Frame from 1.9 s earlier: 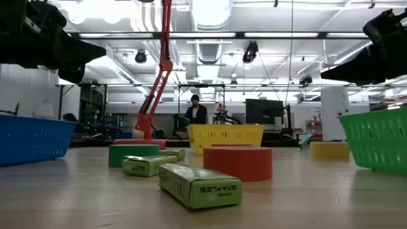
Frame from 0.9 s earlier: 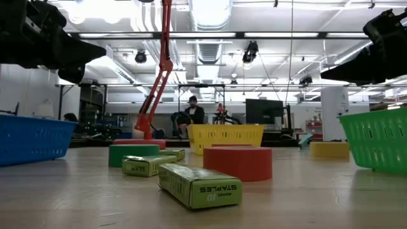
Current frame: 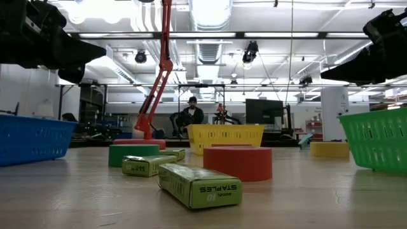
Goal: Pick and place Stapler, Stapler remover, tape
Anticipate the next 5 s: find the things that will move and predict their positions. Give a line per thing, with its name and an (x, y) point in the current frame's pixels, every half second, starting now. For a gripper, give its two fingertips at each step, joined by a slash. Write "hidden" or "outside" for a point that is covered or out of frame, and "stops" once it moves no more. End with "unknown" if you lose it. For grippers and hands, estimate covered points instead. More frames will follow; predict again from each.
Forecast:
yellow tape roll: (329, 149) (329, 149) (329, 149) (329, 149) (329, 149) (329, 149) (330, 150) (330, 150) (331, 150) (339, 137) (357, 105)
robot's right gripper: (321, 76)/(321, 76) (320, 67)/(320, 67) (319, 60)/(319, 60) (317, 69)/(317, 69) (316, 72)/(317, 83) (320, 88)/(327, 96) (326, 123)/(336, 127) (331, 138)/(341, 140) (332, 147)/(340, 148) (332, 146)/(334, 147) (320, 120)/(322, 121)

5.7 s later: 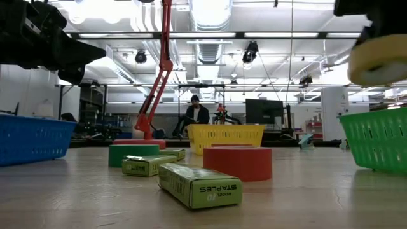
robot's right gripper: (371, 71)/(369, 73) outside outside outside outside outside (320, 77)/(325, 81) (303, 104)/(309, 108) (310, 124)/(315, 126) (314, 132)/(319, 135) (309, 135)/(313, 137)

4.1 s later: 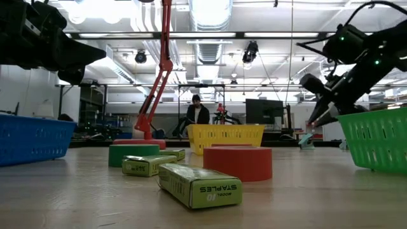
small teal stapler: (306, 141) (306, 142) (306, 142) (306, 142) (306, 143) (300, 139) (282, 120) (255, 88) (240, 83) (234, 96) (229, 109)
robot's right gripper: (309, 123)/(313, 126) (315, 133)/(319, 136) (308, 135)/(312, 137) (307, 132)/(311, 135) (309, 137)/(313, 139) (306, 136)/(306, 136) (285, 118)/(285, 118) (259, 77)/(259, 77) (230, 82)/(230, 82) (228, 103)/(228, 103) (230, 107)/(230, 108)

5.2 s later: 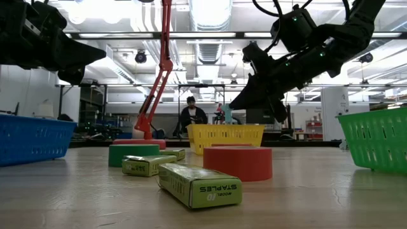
small teal stapler: (345, 144) (345, 144) (345, 144) (345, 144) (345, 144) (345, 144) (345, 144) (345, 145) (345, 145) (336, 141) (290, 121)
robot's right gripper: (230, 107)/(230, 107) (230, 97)/(233, 102) (256, 101)/(259, 104) (307, 119)/(312, 120) (335, 123)/(340, 122) (343, 129)/(346, 129) (338, 137)/(345, 136) (339, 140)/(348, 138) (340, 142)/(344, 141) (342, 143)/(342, 143) (298, 126)/(298, 126)

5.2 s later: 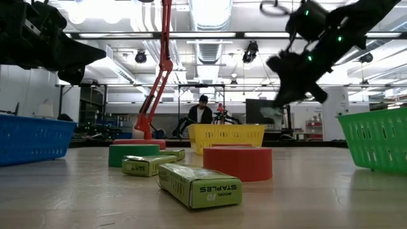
small teal stapler: (272, 113) (251, 115) (231, 117) (223, 121) (223, 123) hidden hidden hidden hidden hidden hidden
robot's right gripper: (272, 107)/(272, 107) (244, 91)/(244, 91) (225, 104)/(225, 104) (224, 117)/(224, 117) (226, 116)/(226, 116) (227, 119)/(230, 119) (226, 81)/(230, 83) (245, 102)/(247, 103) (253, 129)/(253, 128) (252, 135)/(252, 134) (252, 137)/(252, 137)

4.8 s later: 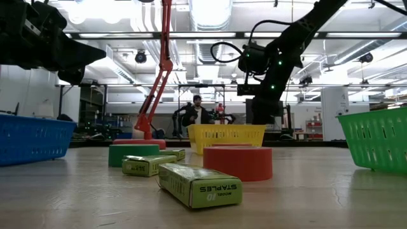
orange tape roll: (231, 153) (231, 153) (231, 153) (231, 153) (231, 153) (231, 153) (231, 153) (231, 153) (231, 153) (233, 149) (236, 137)
robot's right gripper: (251, 135)/(251, 134) (253, 141)/(253, 140) (253, 140)/(253, 140) (250, 119)/(250, 119) (231, 94)/(231, 94) (229, 95)/(229, 95) (229, 93)/(229, 95) (235, 109)/(232, 110) (236, 142)/(230, 140) (238, 151)/(233, 148) (238, 151)/(235, 150)

